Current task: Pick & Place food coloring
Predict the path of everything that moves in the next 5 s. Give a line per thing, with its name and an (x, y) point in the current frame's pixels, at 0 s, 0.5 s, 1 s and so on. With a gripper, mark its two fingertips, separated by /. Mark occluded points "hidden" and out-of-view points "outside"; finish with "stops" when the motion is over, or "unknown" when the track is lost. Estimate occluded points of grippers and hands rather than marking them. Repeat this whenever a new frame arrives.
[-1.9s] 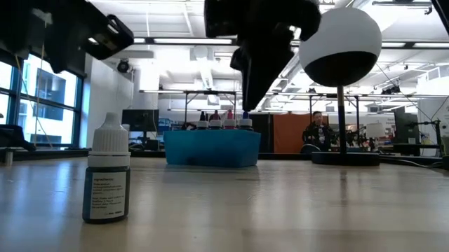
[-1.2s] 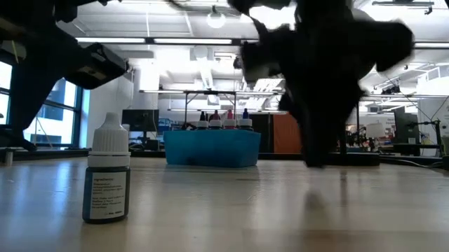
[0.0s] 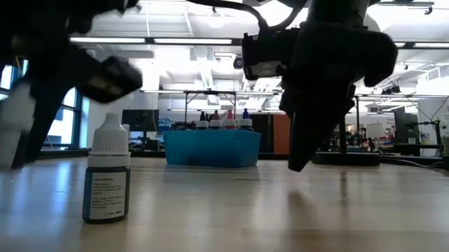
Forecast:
white-capped food coloring bottle: (14, 129) (128, 86) (190, 103) (206, 115) (204, 121) hidden hidden hidden hidden hidden hidden
robot's left gripper: outside (155, 100)/(146, 99) (196, 119)/(191, 120) (209, 125)/(206, 125) (209, 130)/(203, 131) (210, 106)/(207, 105) (219, 94)/(218, 93) (221, 93)/(220, 91) stops
robot's right gripper: (295, 170)/(294, 169) (357, 175)/(355, 174) (339, 129)/(340, 129) (304, 131)/(304, 131) (279, 107)/(279, 108) (268, 58)/(263, 66) (423, 26)/(389, 59) outside outside outside outside

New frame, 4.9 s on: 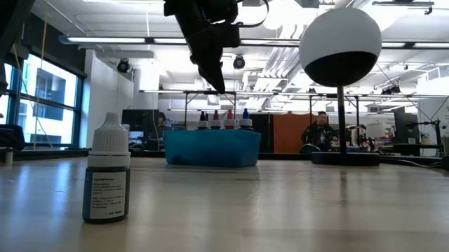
robot's left gripper: (223, 93)/(222, 90) (222, 93)/(222, 90) (222, 93)/(222, 90) (207, 99)/(206, 98) (164, 102)/(160, 101) (143, 98)/(142, 98) (123, 128)/(123, 125) (136, 124)/(136, 121) (152, 106)/(149, 98) (138, 89)/(134, 75) (129, 94)/(111, 72)
robot's right gripper: outside outside outside outside (273, 111)/(274, 111) (247, 108)/(248, 108) (222, 137)/(223, 136) (225, 146)/(225, 144) (230, 102)/(229, 101) (269, 86)/(268, 87) (273, 126)/(272, 126)

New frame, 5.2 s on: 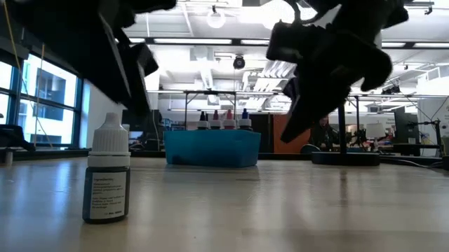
dark green food coloring bottle with white cap: (107, 169) (82, 172) (42, 175) (4, 176) (4, 176) (4, 176) (4, 176) (4, 176) (41, 155) (89, 127) (127, 106)
robot's left gripper: (142, 111)/(121, 97) (135, 84)/(96, 48) (144, 140)/(112, 127) (87, 74)/outside (49, 185)/outside (50, 192)/outside (16, 201)/outside (14, 206)/outside (43, 221)/outside (24, 250)/outside (163, 117)/(154, 114)
robot's right gripper: (282, 140)/(281, 140) (291, 151)/(291, 151) (276, 139)/(276, 139) (273, 138)/(273, 138) (272, 137)/(272, 137) (272, 137)/(272, 137) (272, 137)/(272, 137) (272, 137)/(272, 137) (272, 137)/(272, 137) (271, 136)/(271, 136) (290, 139)/(290, 139)

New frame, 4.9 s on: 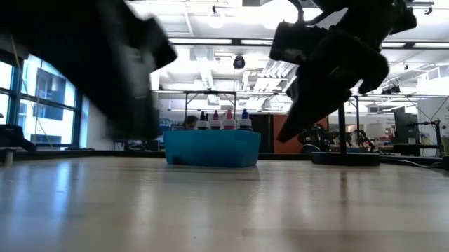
robot's left gripper: (131, 136)/(116, 133) (223, 111)/(222, 112) (227, 124)/(228, 124) (223, 138)/(223, 139) (211, 125)/(210, 128) (159, 54)/(157, 50) (134, 61)/(129, 51) (132, 67)/(126, 57) (129, 78)/(121, 69) (119, 108)/(110, 102) (120, 102)/(111, 96)
robot's right gripper: (278, 139)/(278, 139) (342, 104)/(342, 104) (329, 86)/(329, 86) (320, 86)/(320, 86) (317, 87)/(317, 87) (325, 16)/(325, 16) (358, 32)/(358, 32) (375, 31)/(375, 31) (371, 34)/(371, 34) stops

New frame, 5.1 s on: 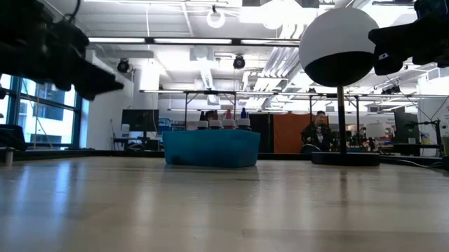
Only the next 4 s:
robot's left gripper: (121, 91)/(112, 84) (120, 67)/(112, 57) stops

